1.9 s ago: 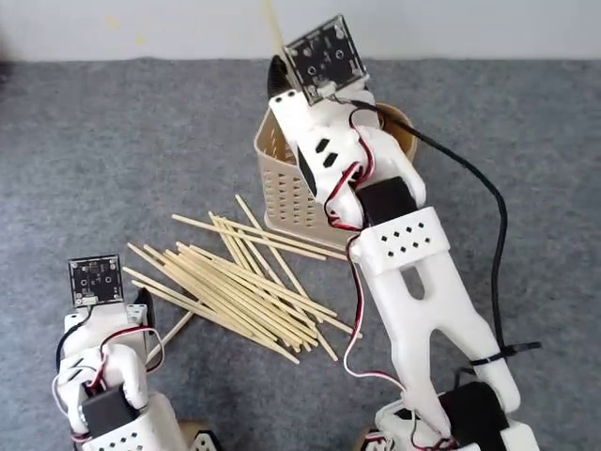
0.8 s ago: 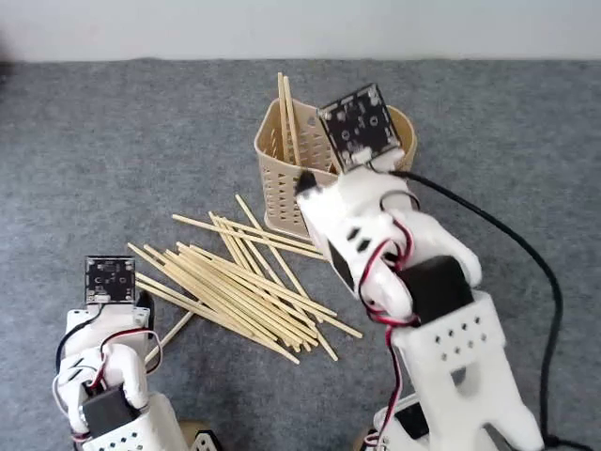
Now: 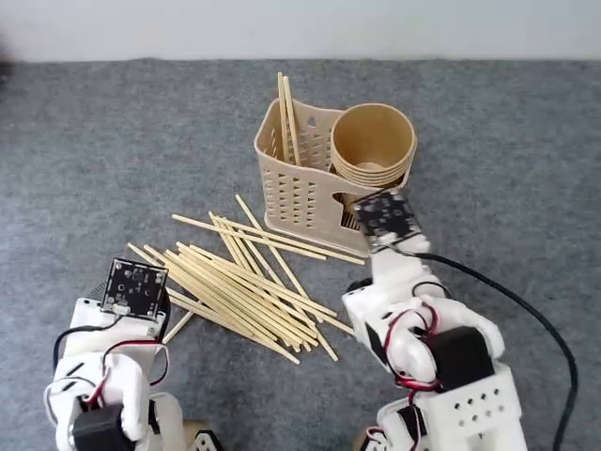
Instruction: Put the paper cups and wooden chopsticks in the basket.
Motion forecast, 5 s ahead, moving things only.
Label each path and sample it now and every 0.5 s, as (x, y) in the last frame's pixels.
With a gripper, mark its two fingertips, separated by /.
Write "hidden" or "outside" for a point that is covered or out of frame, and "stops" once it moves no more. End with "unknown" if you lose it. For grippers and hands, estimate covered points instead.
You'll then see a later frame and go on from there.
wooden chopstick: (195, 305) (195, 305) (195, 305) (195, 305) (193, 306) (183, 328) (173, 307) (164, 287) (164, 245) (205, 119) (261, 73)
wooden chopstick: (207, 315) (207, 315) (207, 315) (207, 315) (208, 320) (190, 346) (176, 344) (162, 343) (150, 342) hidden (150, 342)
left gripper: (109, 286)/(161, 293) (111, 287)/(158, 297) (111, 278)/(153, 282) (129, 287)/(172, 284) (134, 295)/(173, 288) (144, 292)/(155, 288) (143, 259)/(153, 256) (142, 226)/(151, 223) (148, 174)/(157, 172) (183, 49)/(198, 47) (238, 5)/(252, 4)
right gripper: (352, 284)/(374, 278) (352, 267)/(367, 265) (351, 253)/(362, 252) (347, 255)/(357, 254) stops

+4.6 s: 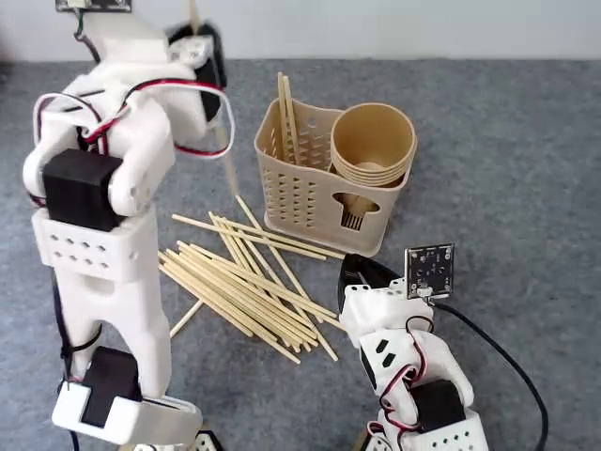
wooden chopstick: (213, 94) (273, 68) (280, 122) stops
wooden chopstick: hidden (150, 342) (150, 342) (150, 342) (150, 342) (150, 342) (149, 341) (144, 324) (153, 233) (189, 93) (247, 85)
left gripper: (190, 24)/(207, 22) (250, 0)/(264, 0) (247, 16)/(295, 17) (108, 128)/(152, 122) (100, 241)/(131, 236) (118, 279)/(146, 277) (131, 294)/(155, 294) (132, 274)/(144, 273) (134, 178)/(146, 175) (136, 31)/(154, 22) (198, 17)/(215, 11)

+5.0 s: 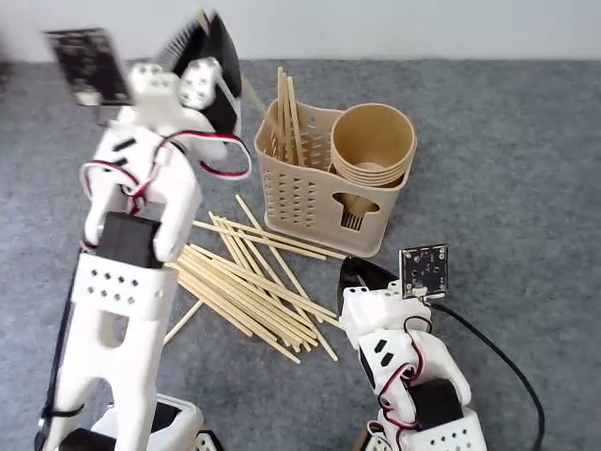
wooden chopstick: (247, 85) (278, 125) stops
wooden chopstick: (249, 237) (249, 237) (249, 237) (249, 237) (249, 237) (249, 237) (250, 239) (251, 241) (252, 243) (239, 197) (234, 144)
wooden chopstick: (263, 280) (263, 280) (263, 280) (263, 280) (263, 280) (263, 280) (266, 282) (271, 284) stops
wooden chopstick: (290, 299) (290, 299) (290, 299) (290, 299) (290, 299) (290, 299) (296, 302) (303, 307) (310, 311) stops
left gripper: (198, 17)/(215, 11) (200, 47)/(255, 40) (106, 123)/(154, 105) (38, 228)/(79, 210) (36, 270)/(74, 255) (50, 288)/(86, 273) (53, 292)/(89, 277) stops
right gripper: (346, 257)/(356, 256) (346, 257)/(356, 256) (343, 257)/(354, 256) (325, 252)/(338, 248) (276, 249)/(295, 237) (245, 247)/(267, 231) (237, 244)/(255, 230) (234, 241)/(247, 230) (232, 239)/(239, 231) (221, 193)/(229, 186) (204, 129)/(216, 121)

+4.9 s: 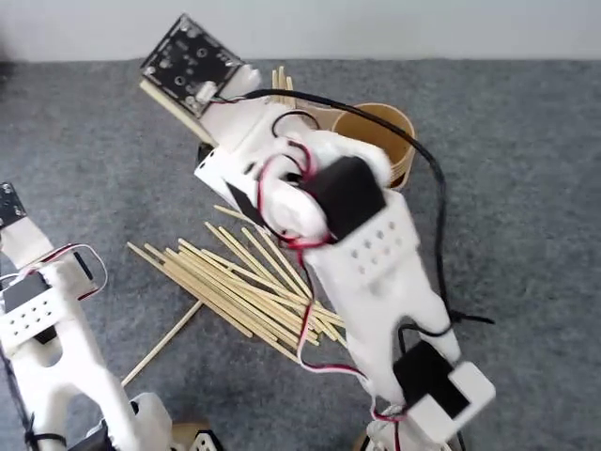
wooden chopstick: (228, 158) (255, 86) (273, 98) (290, 110) (299, 119) (295, 123) (291, 127) stops
wooden chopstick: (275, 286) (275, 286) (275, 286) (275, 286) (275, 286) (275, 286) (275, 286) (272, 286) (259, 275) (254, 272) (238, 220)
wooden chopstick: (310, 311) (310, 311) (310, 311) (310, 311) (310, 311) (310, 311) (310, 311) (303, 311) (290, 300) (290, 295) (268, 243)
right gripper: (204, 148)/(215, 140) (203, 54)/(218, 45) (232, 53)/(252, 49) (261, 52)/(286, 54) (276, 84)/(303, 86) (270, 166)/(294, 160) (264, 249)/(285, 234) (257, 292)/(274, 274) (259, 285)/(268, 274) (260, 280)/(267, 273) (253, 241)/(262, 233)

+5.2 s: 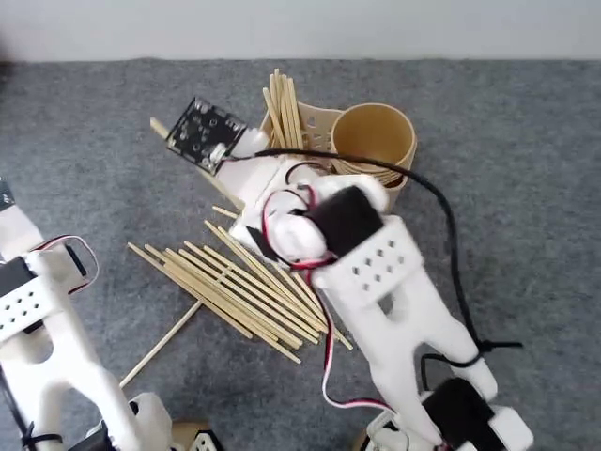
wooden chopstick: (230, 194) (243, 118) (277, 95) (280, 122) (283, 132) stops
wooden chopstick: (257, 218) (258, 137) (287, 105) (295, 122) (300, 128) stops
wooden chopstick: (190, 289) (190, 289) (190, 289) (190, 289) (190, 289) (190, 289) (190, 289) (190, 289) (191, 301) (196, 324) (203, 301)
wooden chopstick: (232, 314) (232, 314) (232, 314) (232, 314) (232, 314) (232, 314) (232, 314) (232, 312) (222, 318) (204, 336) (211, 316)
left gripper: (49, 288)/(84, 273) (49, 288)/(84, 273) (49, 288)/(84, 273) (49, 288)/(84, 273) (55, 281)/(90, 266) (87, 270)/(120, 253) (128, 268)/(157, 252) (153, 278)/(178, 265) (160, 281)/(180, 270) (164, 276)/(174, 271) (172, 247)/(183, 243)
right gripper: (250, 222)/(260, 213) (232, 117)/(246, 110) (250, 58)/(268, 53) (276, 96)/(300, 93) (303, 157)/(331, 150) (350, 218)/(372, 214) (401, 264)/(415, 263) (425, 279)/(435, 277) stops

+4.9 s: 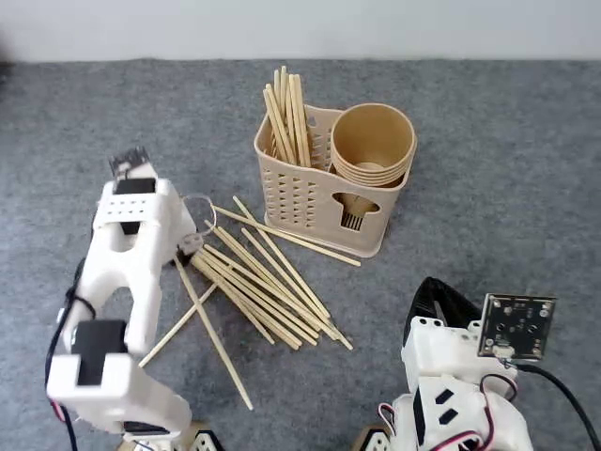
wooden chopstick: (208, 325) (183, 203) (206, 136) (241, 83) (271, 78) (290, 132) stops
wooden chopstick: (214, 336) (199, 235) (222, 168) (254, 108) (273, 92) (273, 132) stops
left gripper: (175, 265)/(185, 261) (162, 174)/(174, 169) (181, 104)/(194, 100) (208, 39)/(223, 38) (233, 6)/(254, 6) (244, 13)/(280, 13) (211, 82)/(246, 77) (176, 211)/(205, 199) (174, 259)/(200, 245) (180, 282)/(205, 267) (184, 286)/(208, 272)

